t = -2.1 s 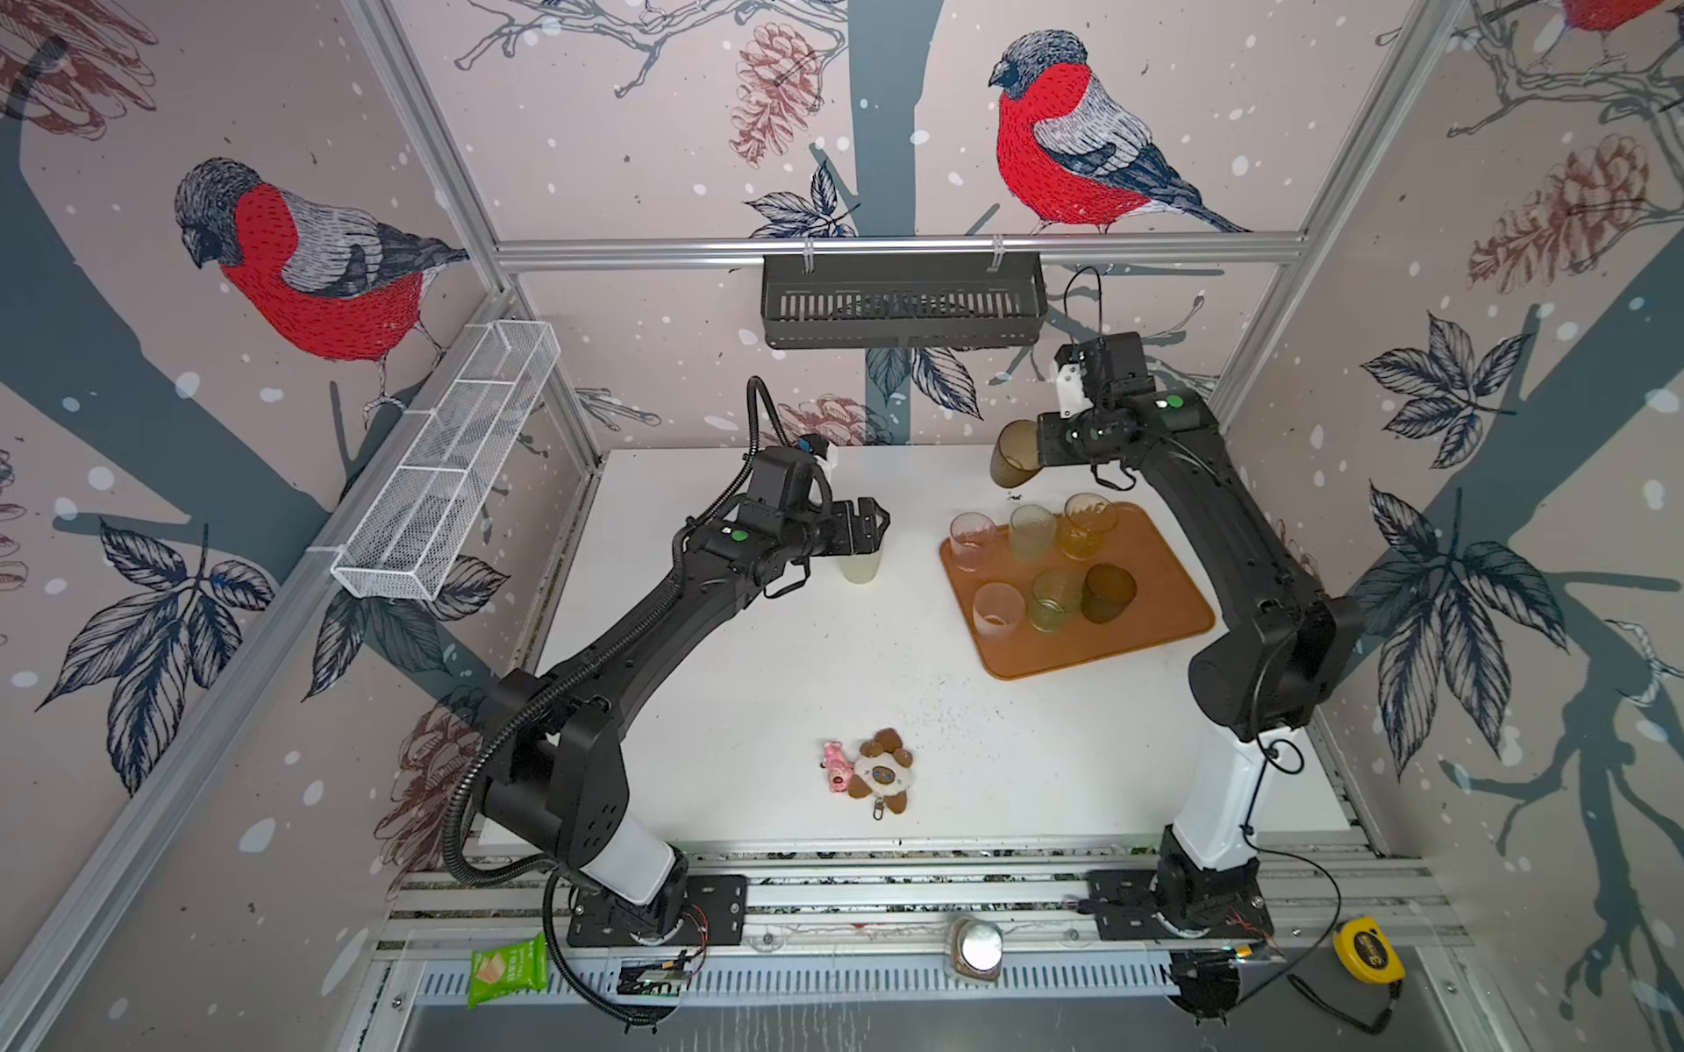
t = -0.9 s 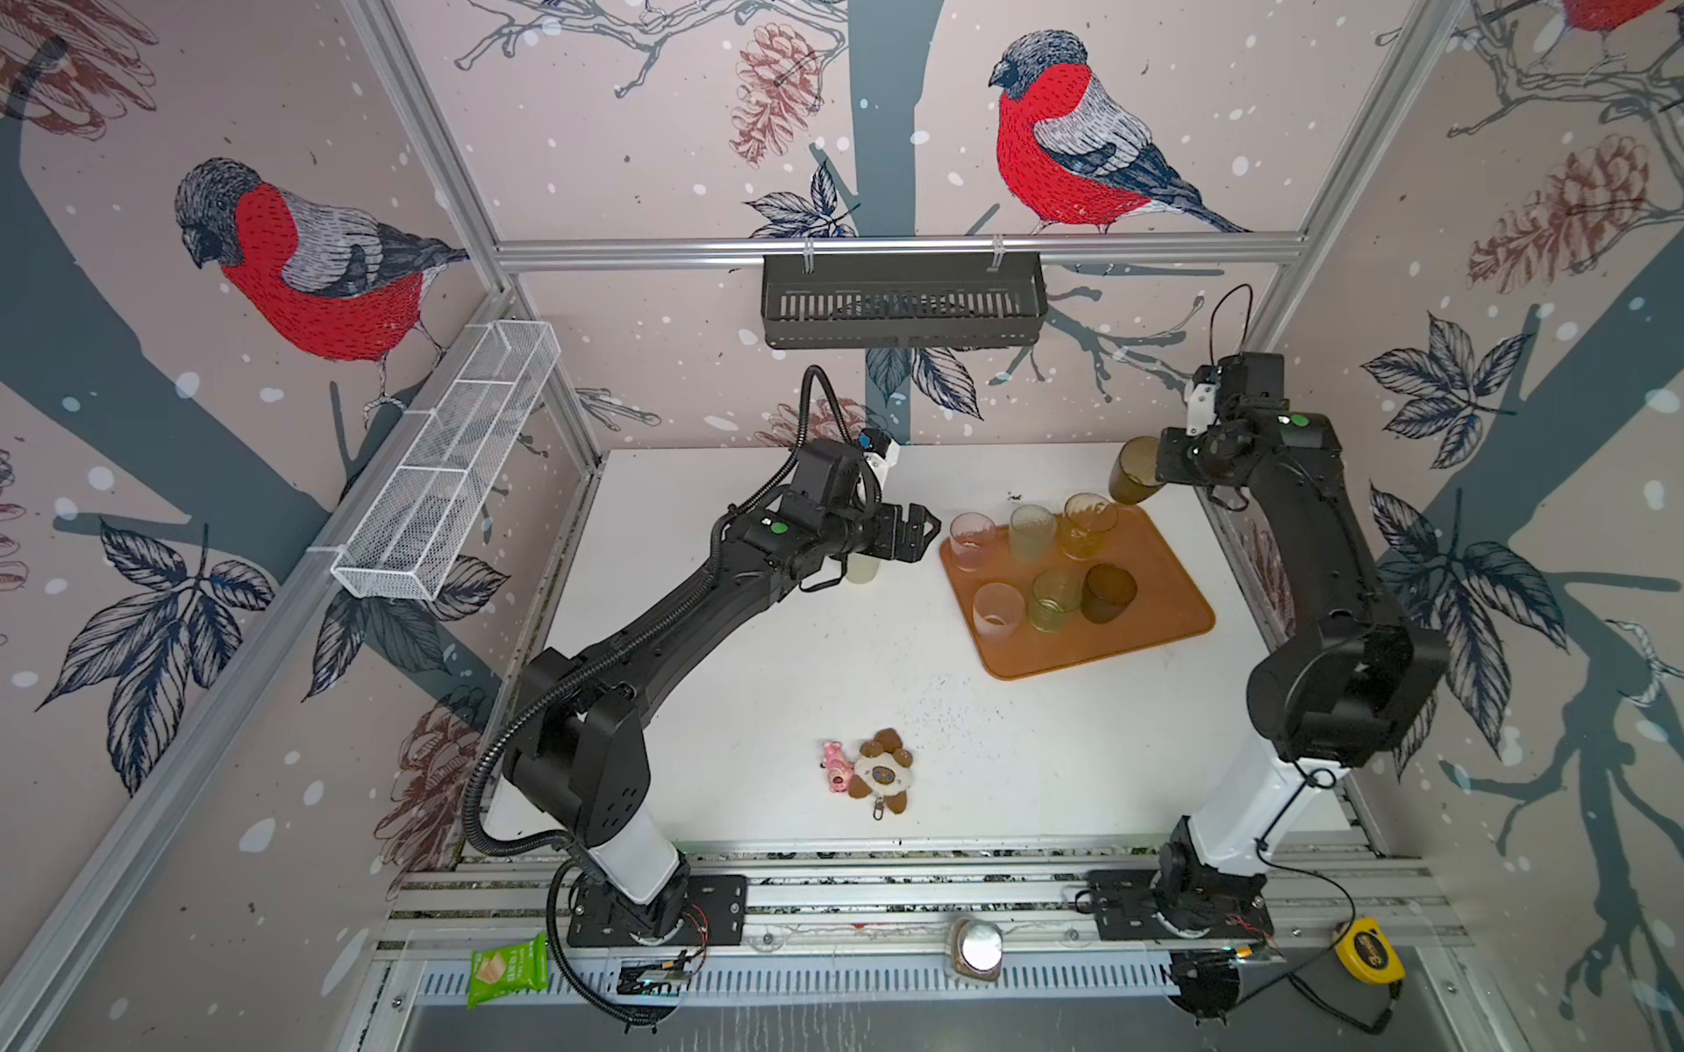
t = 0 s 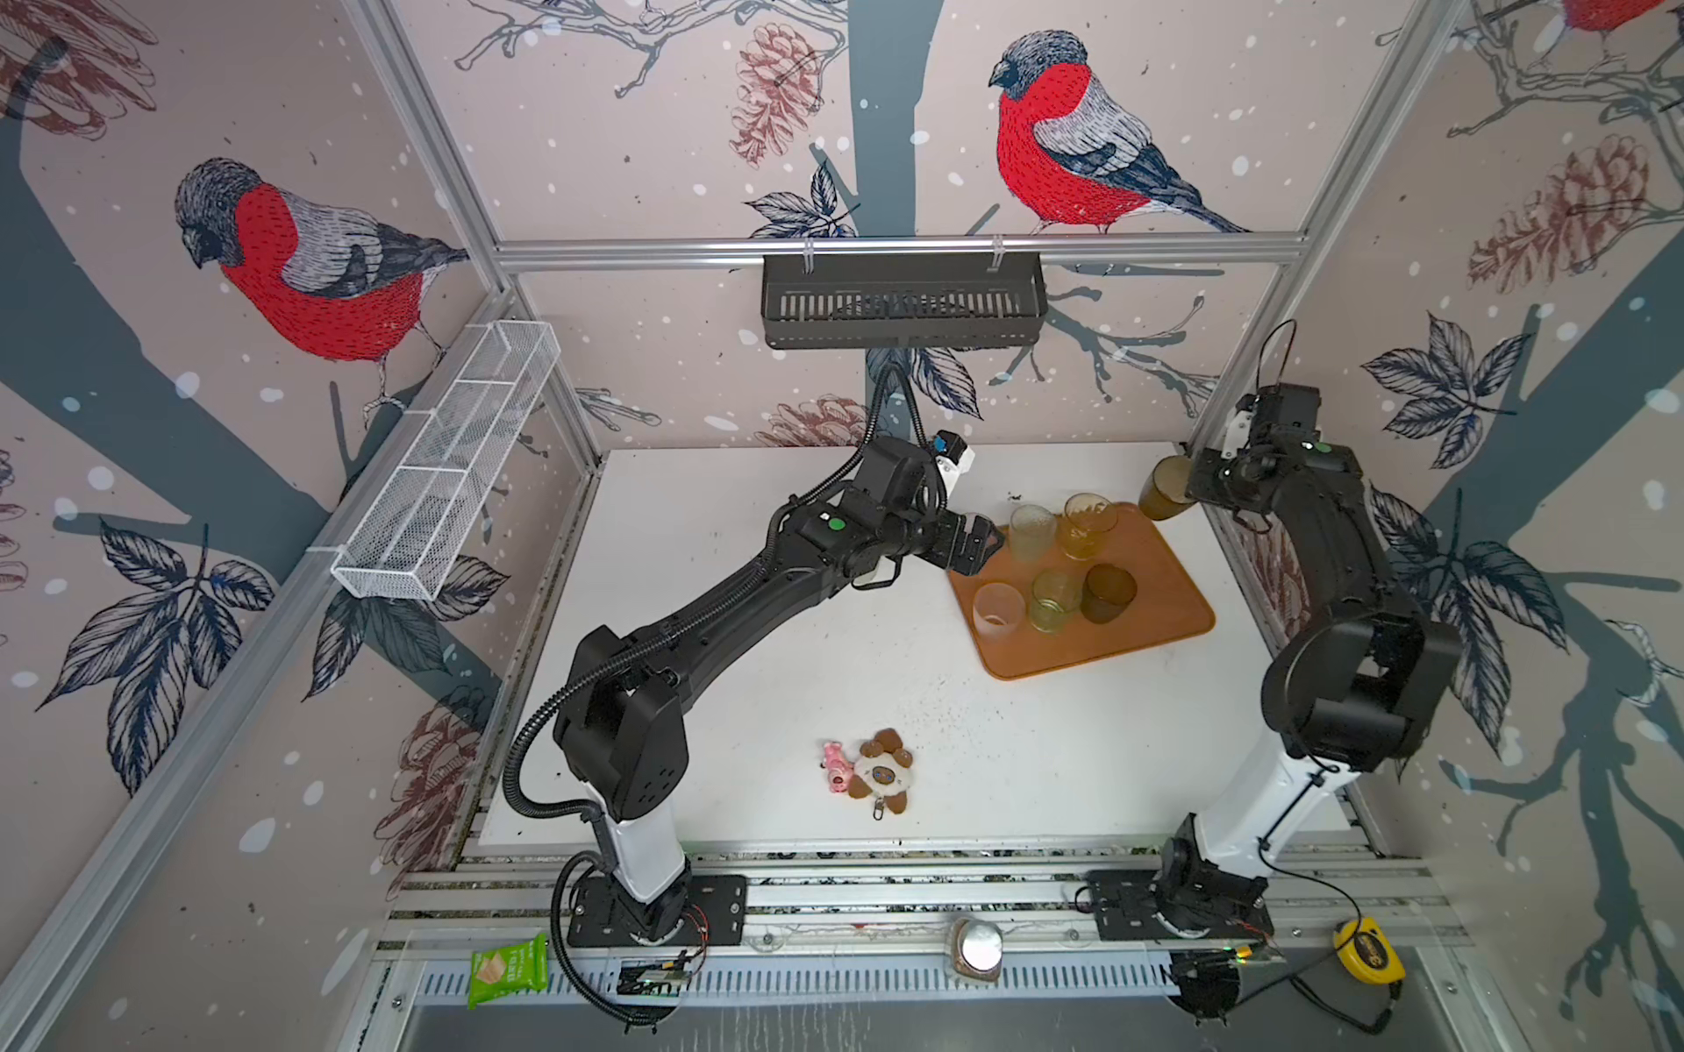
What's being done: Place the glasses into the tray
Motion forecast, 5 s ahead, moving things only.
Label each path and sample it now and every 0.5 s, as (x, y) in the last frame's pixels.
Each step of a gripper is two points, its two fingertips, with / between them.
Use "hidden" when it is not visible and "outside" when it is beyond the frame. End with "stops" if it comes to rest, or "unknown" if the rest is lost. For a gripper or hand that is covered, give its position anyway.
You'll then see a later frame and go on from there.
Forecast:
tall brown glass: (1168, 487) (1163, 484) (1155, 497) (1154, 498) (1153, 499) (1150, 504) stops
robot's right gripper: (1201, 486)/(1205, 487) (1195, 483)/(1198, 485) (1184, 497)/(1187, 498) (1183, 502)/(1186, 503) (1182, 497)/(1185, 498) (1177, 505)/(1180, 507) stops

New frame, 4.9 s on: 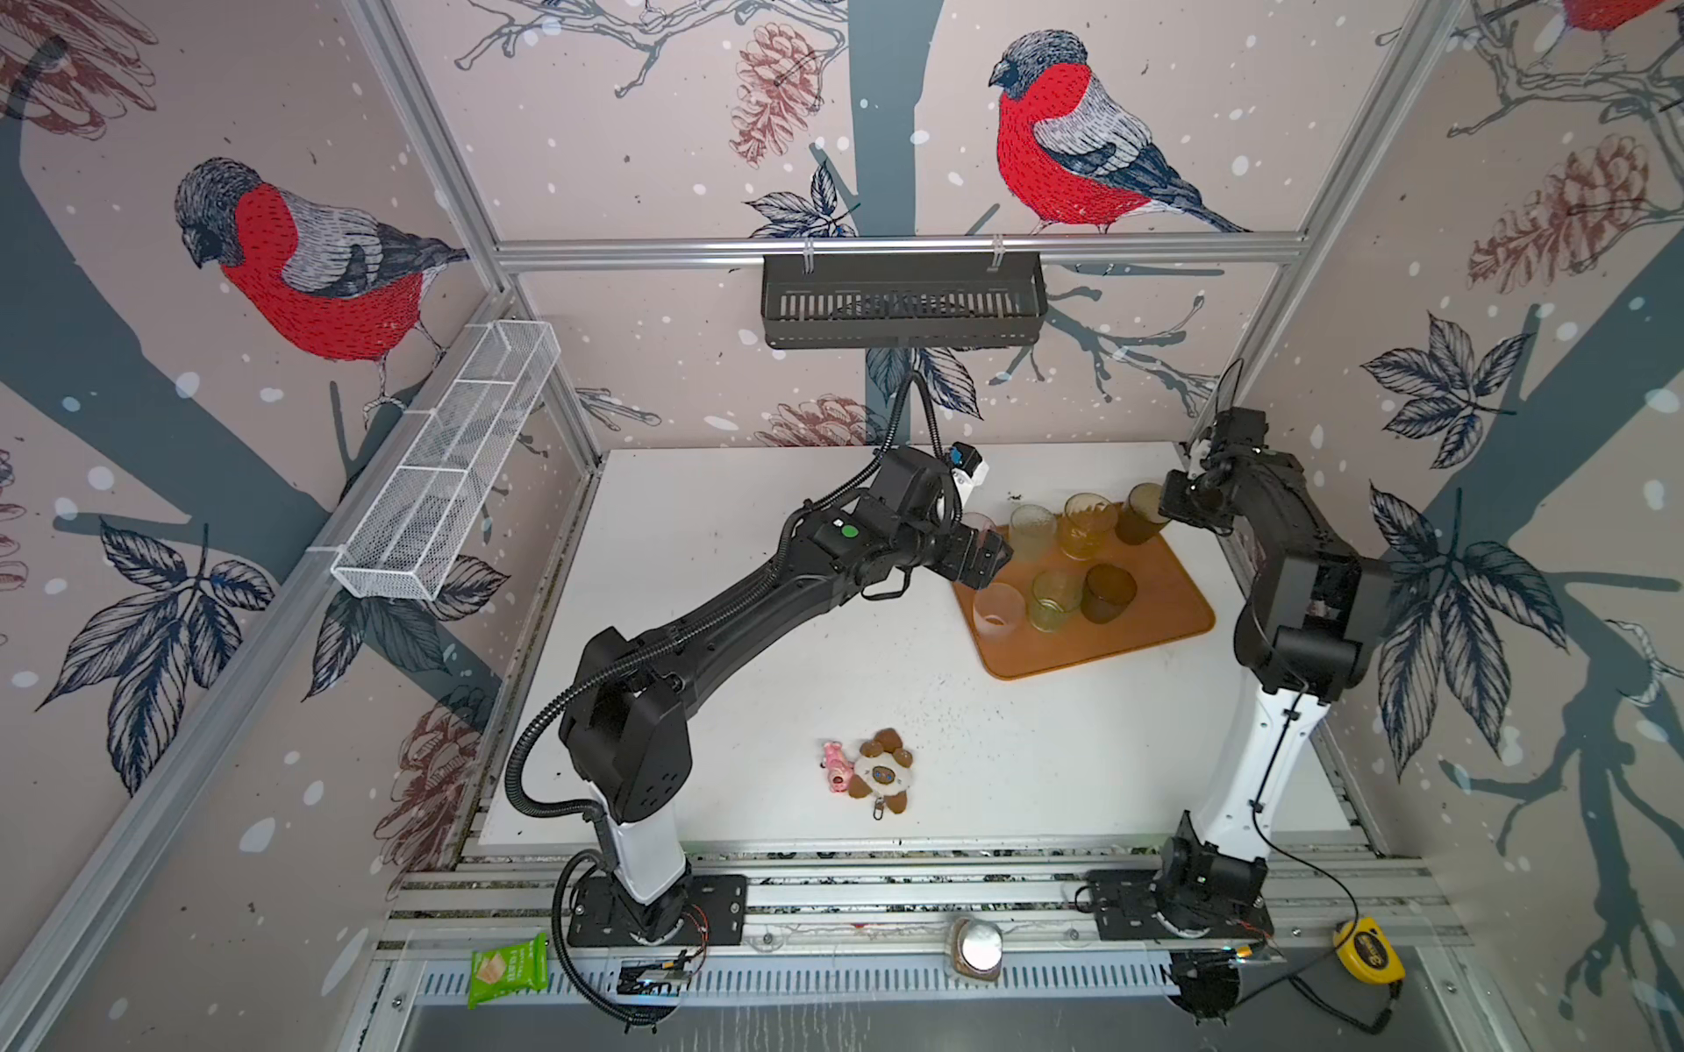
robot's left gripper: (954, 527)/(1010, 555) (954, 527)/(1011, 555) (955, 527)/(1011, 555) (955, 527)/(1012, 555) (955, 526)/(1012, 555) (954, 526)/(1011, 555) (955, 527)/(1012, 555) (955, 527)/(1012, 555) (952, 524)/(1009, 550) (915, 515)/(974, 533) (873, 512)/(933, 522)
robot's right gripper: (1167, 511)/(1172, 513) (1167, 510)/(1173, 512) (1166, 507)/(1175, 510) (1159, 501)/(1175, 506) (1159, 502)/(1176, 507) (1159, 506)/(1175, 510) (1160, 502)/(1175, 506) (1159, 490)/(1177, 496) (1130, 490)/(1151, 496) (1109, 494)/(1131, 499) (1071, 492)/(1102, 497)

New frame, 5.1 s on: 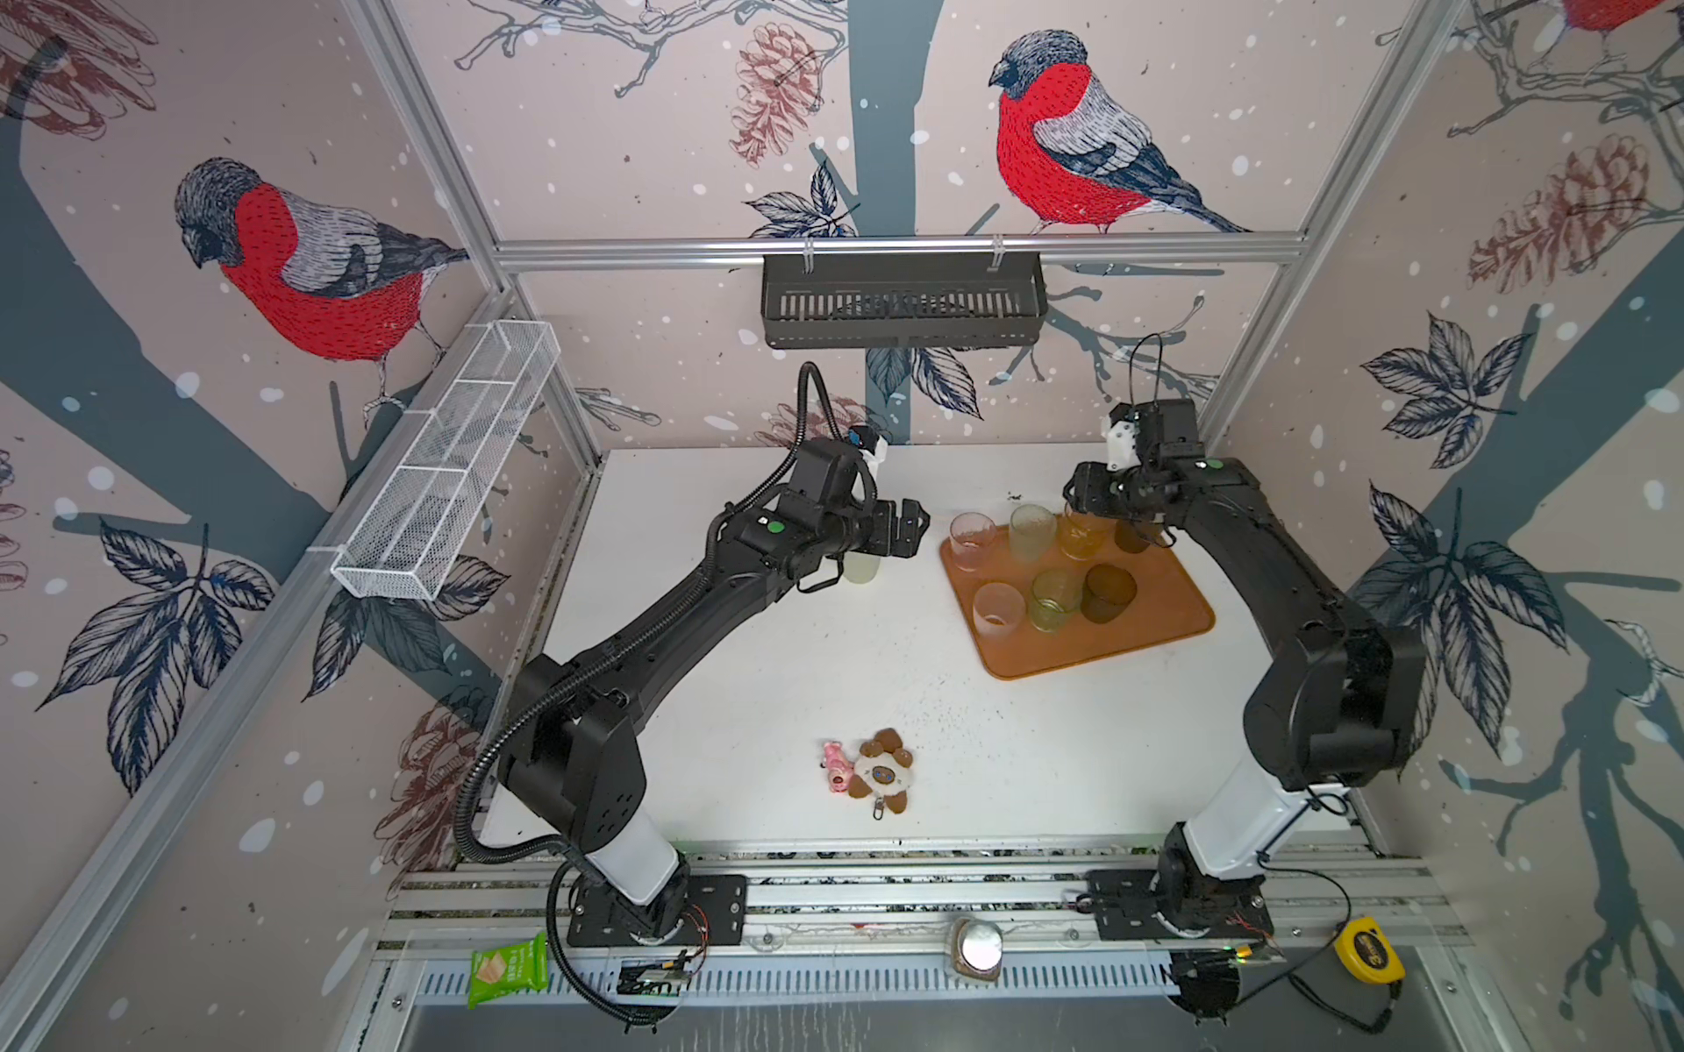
robot's left gripper: (867, 512)/(927, 521) (823, 509)/(882, 508) (798, 511)/(854, 504) (806, 517)/(850, 514) (813, 525)/(847, 524) (820, 530)/(844, 529) stops
robot's right gripper: (1064, 492)/(1098, 497) (1020, 476)/(1064, 480) (975, 482)/(1023, 483) (956, 493)/(1007, 493) stops

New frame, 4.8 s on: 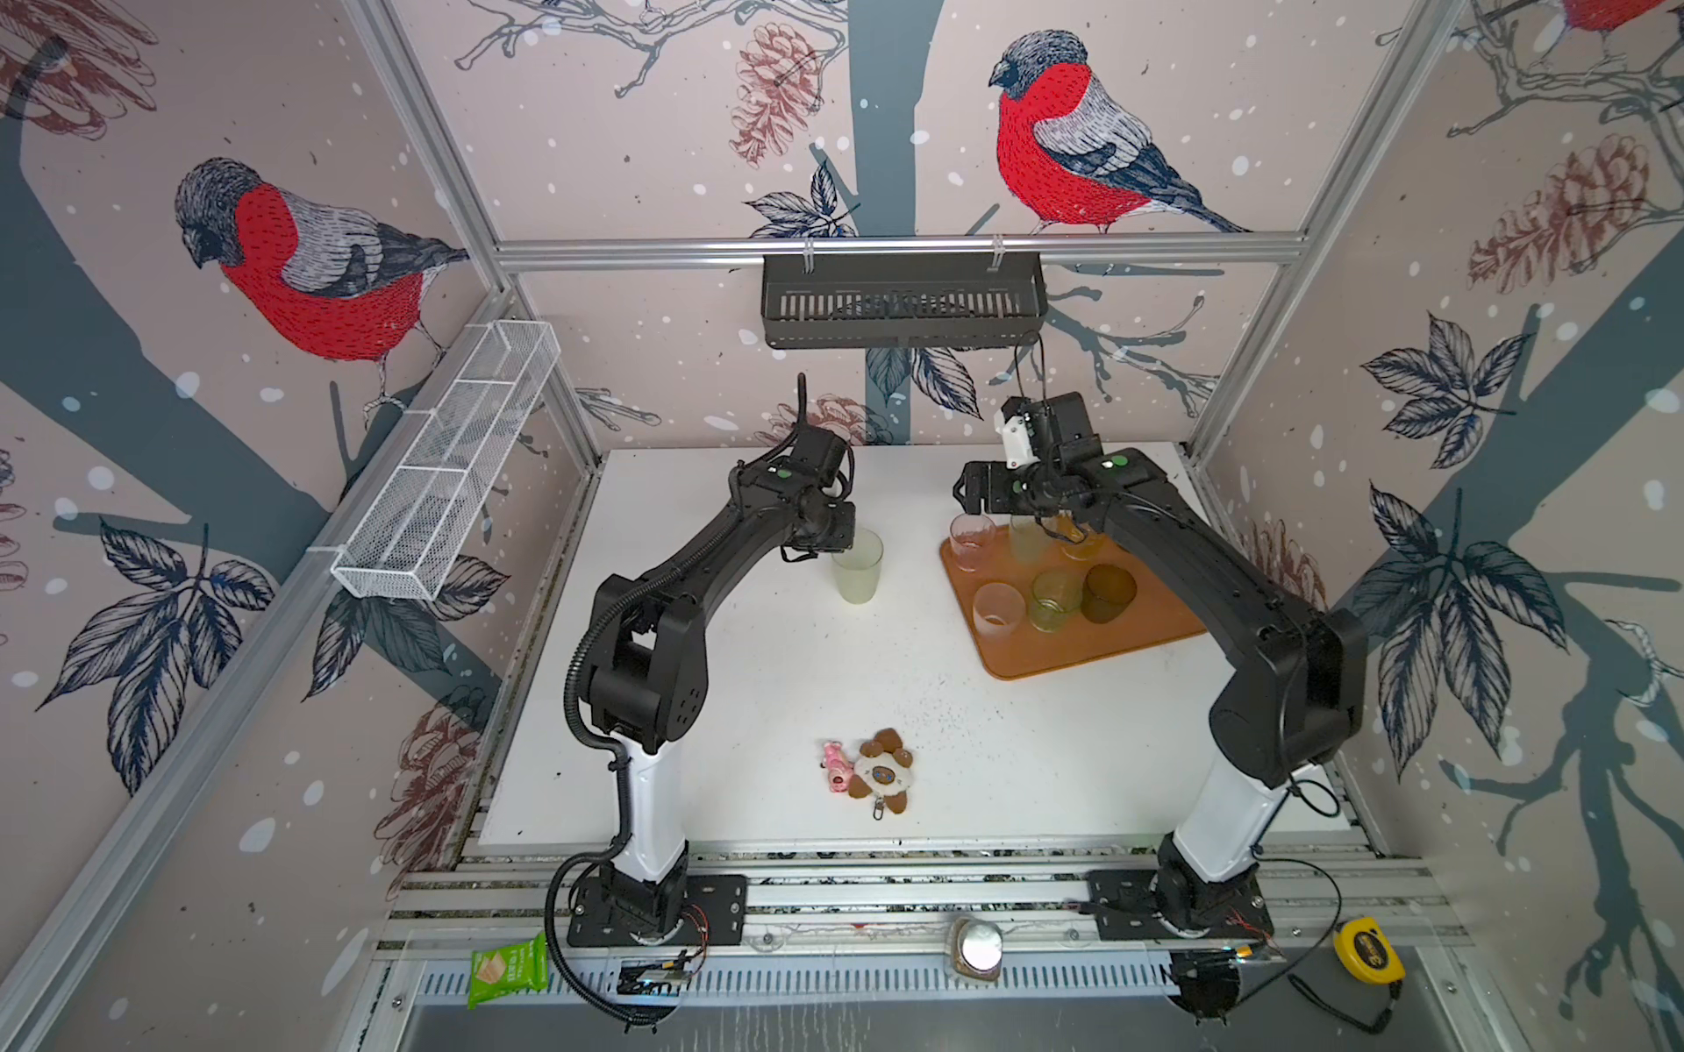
tall pale green glass: (858, 565) (858, 565) (858, 563) (867, 571) (898, 614) (929, 650) (956, 679) (969, 692) stops
robot's left gripper: (825, 538)/(842, 539) (830, 542)/(840, 543) (832, 544)/(835, 545) (837, 548)/(839, 548) (866, 584)/(868, 585) (908, 628)/(910, 629) (932, 648)/(935, 649) (949, 660)/(951, 661) (955, 669)/(957, 671) stops
robot's right gripper: (955, 490)/(1008, 491) (961, 491)/(1014, 493) (962, 490)/(1015, 491) (964, 484)/(1016, 486) (993, 496)/(1047, 500) (1026, 519)/(1082, 527) (1050, 533)/(1107, 543) (1060, 541)/(1117, 552) (1064, 543)/(1122, 554) (1066, 540)/(1124, 551) (1069, 565)/(1129, 572)

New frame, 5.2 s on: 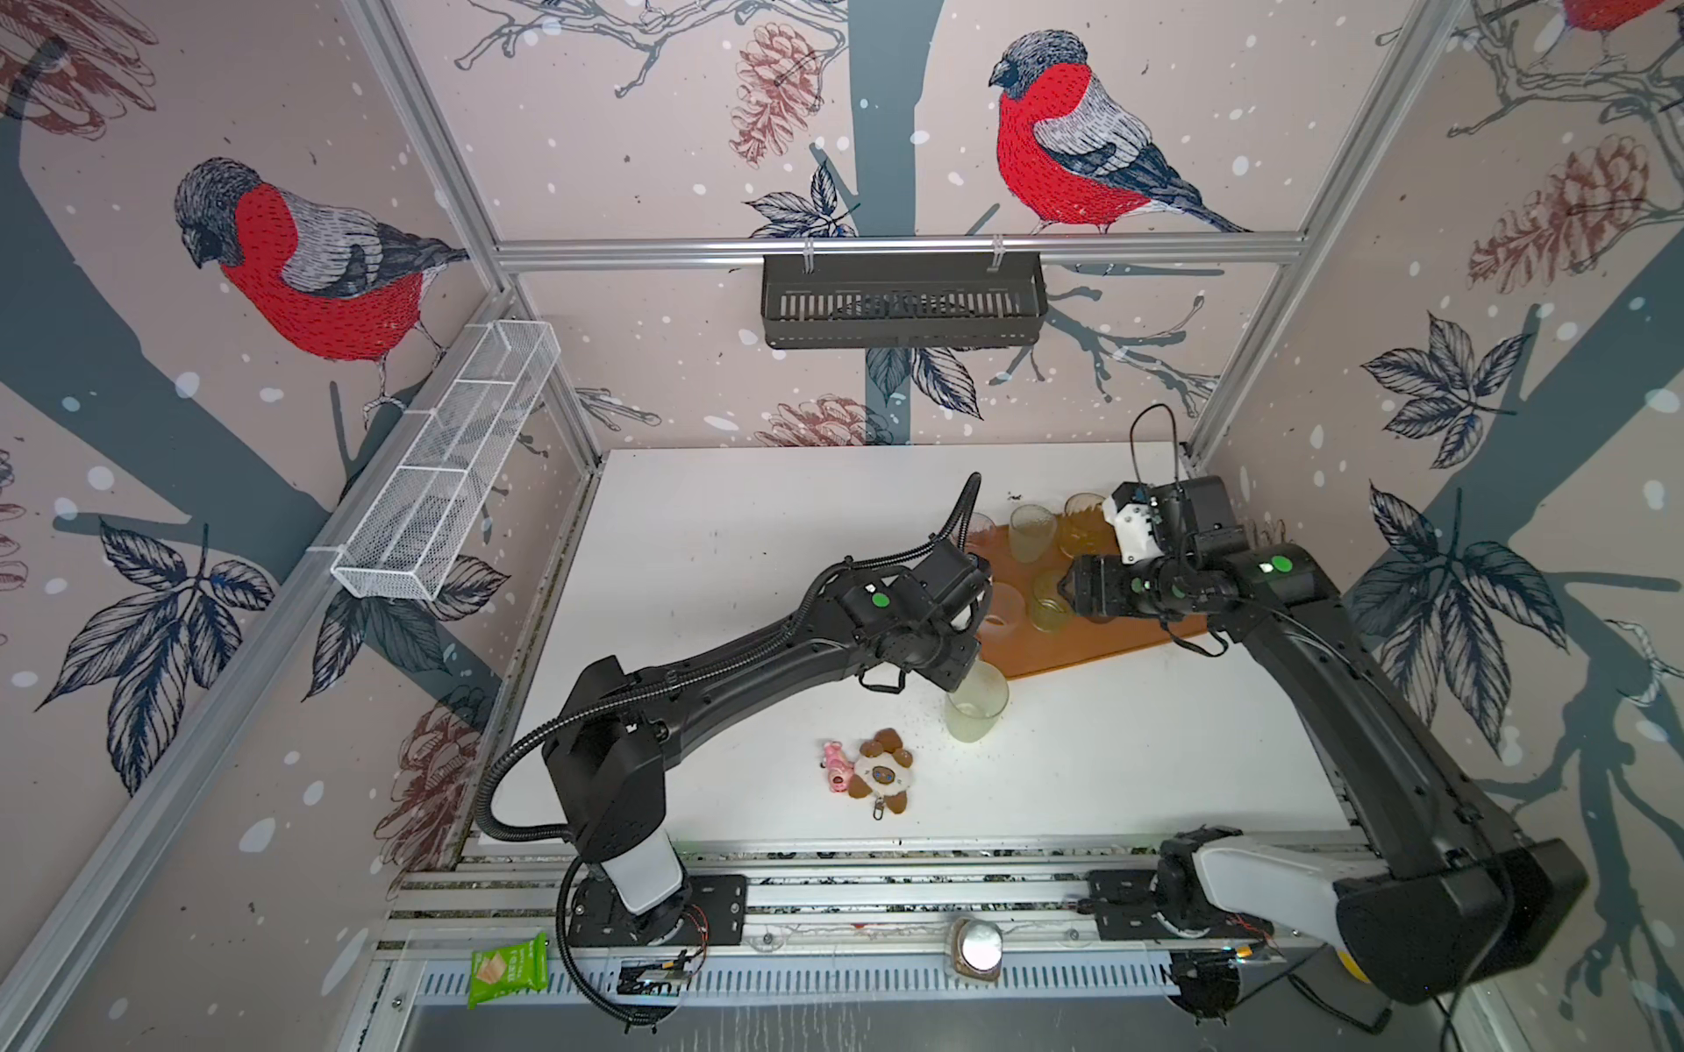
tall pale green glass: (974, 700) (974, 700) (974, 700) (974, 700) (974, 700) (975, 697) (992, 688) (1025, 673) (1058, 659) (1102, 650) (1128, 649)
robot's left gripper: (940, 648)/(967, 665) (863, 602)/(912, 616) (853, 603)/(902, 613) (852, 600)/(901, 611) (850, 598)/(900, 609) (850, 595)/(899, 606) (849, 594)/(898, 605) (849, 594)/(898, 606) (851, 588)/(901, 601) (845, 581)/(894, 598) (847, 560)/(897, 576)
robot's right gripper: (1060, 588)/(1119, 590) (999, 649)/(1048, 641) (985, 680)/(1023, 670) (990, 681)/(1015, 675) (994, 680)/(1009, 677) (998, 678)/(1007, 676) (1006, 675)/(1010, 674) (1041, 675)/(1044, 674) (1097, 655)/(1099, 656) (1138, 650)/(1141, 651) (1166, 653)/(1169, 654)

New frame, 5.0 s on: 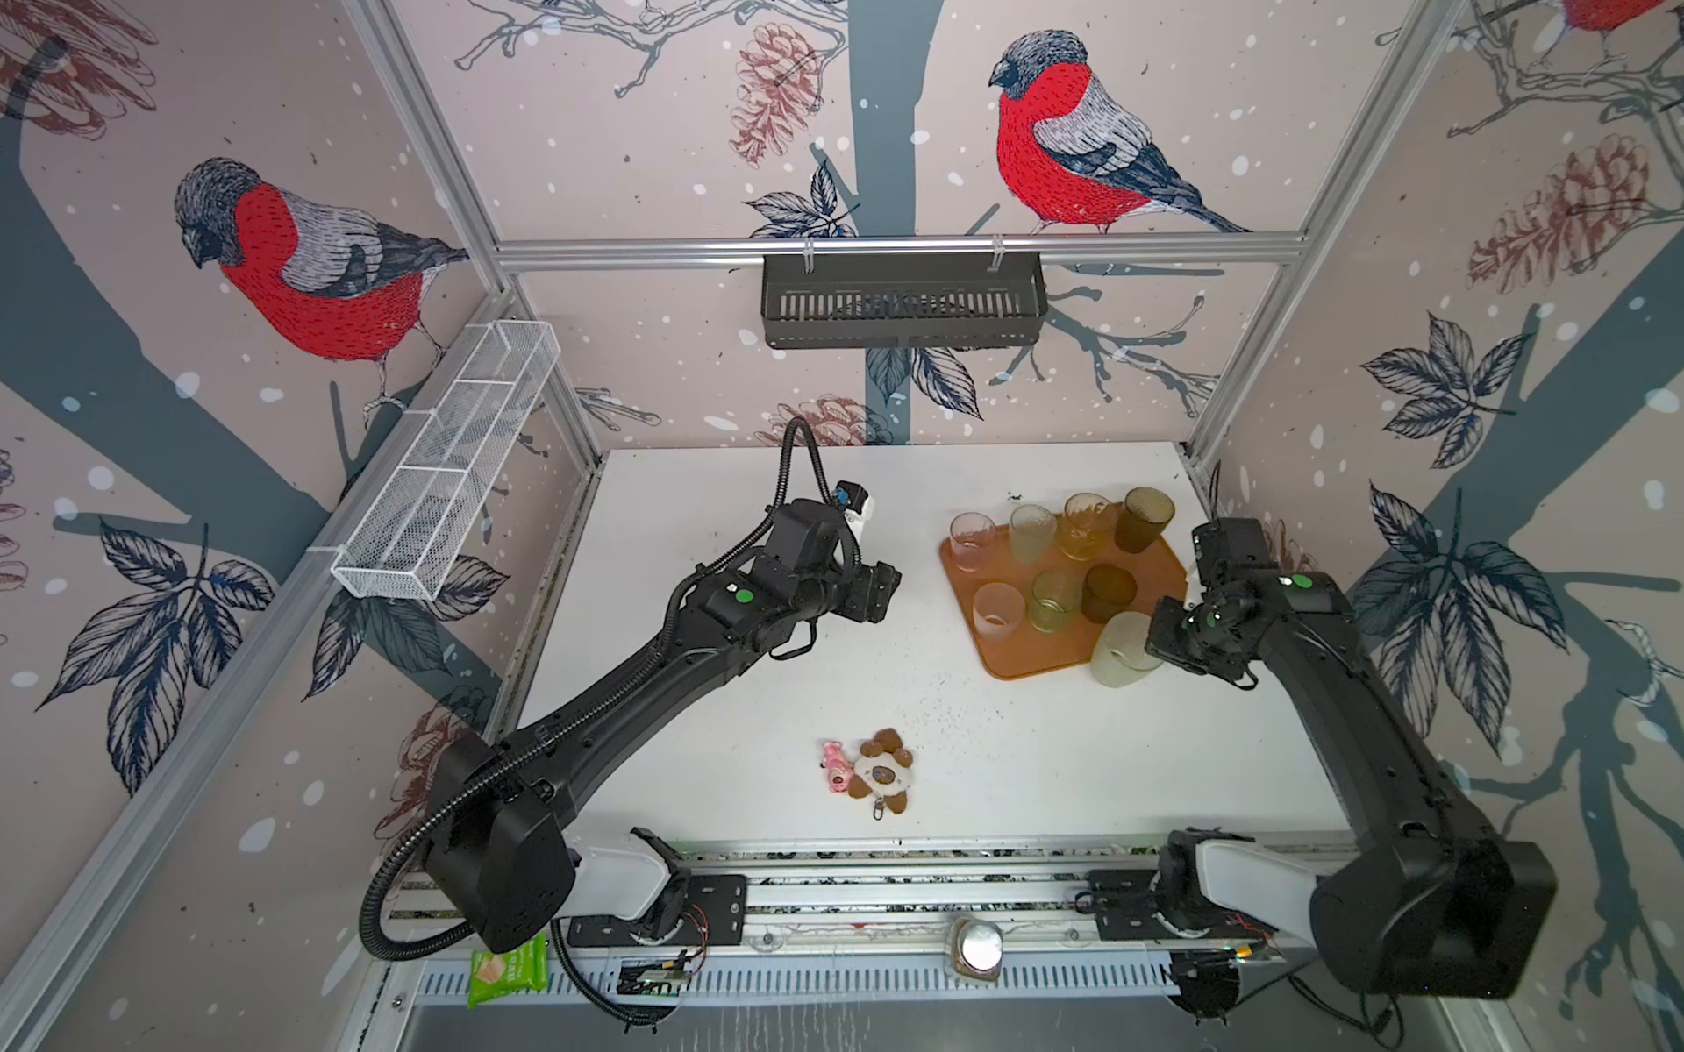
tall pale green glass: (1126, 650) (1158, 639) (1194, 632) (1213, 615) (1209, 591) (1193, 578) stops
robot's left gripper: (848, 561)/(897, 578) (838, 550)/(887, 564) (839, 547)/(890, 561) (843, 540)/(901, 556) (852, 543)/(909, 558) (857, 545)/(913, 558) (867, 549)/(922, 563) stops
robot's right gripper: (1164, 652)/(1167, 653) (1195, 643)/(1197, 644) (1232, 639)/(1235, 641) (1249, 620)/(1251, 622) (1245, 594)/(1248, 595) (1228, 585)/(1230, 586) (1220, 578)/(1222, 579) stops

